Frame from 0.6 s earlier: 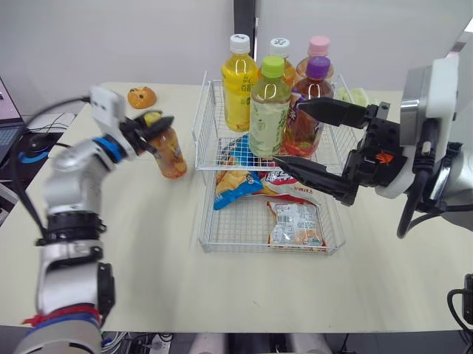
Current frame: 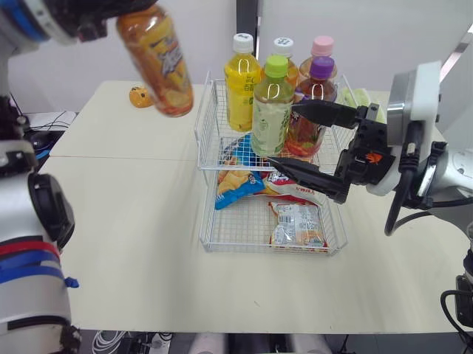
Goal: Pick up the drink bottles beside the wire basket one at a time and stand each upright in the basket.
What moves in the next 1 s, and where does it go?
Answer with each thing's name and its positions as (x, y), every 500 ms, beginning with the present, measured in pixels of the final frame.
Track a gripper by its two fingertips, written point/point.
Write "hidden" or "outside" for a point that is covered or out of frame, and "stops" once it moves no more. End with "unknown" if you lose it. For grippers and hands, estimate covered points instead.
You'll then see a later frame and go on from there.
iced tea bottle with yellow cap: (156, 57) (217, 72) (231, 105)
left gripper: outside (239, 6)/(231, 0) (253, 69)/(249, 56)
right gripper: (291, 108)/(267, 159) (294, 107)/(268, 157) (303, 105)/(275, 155)

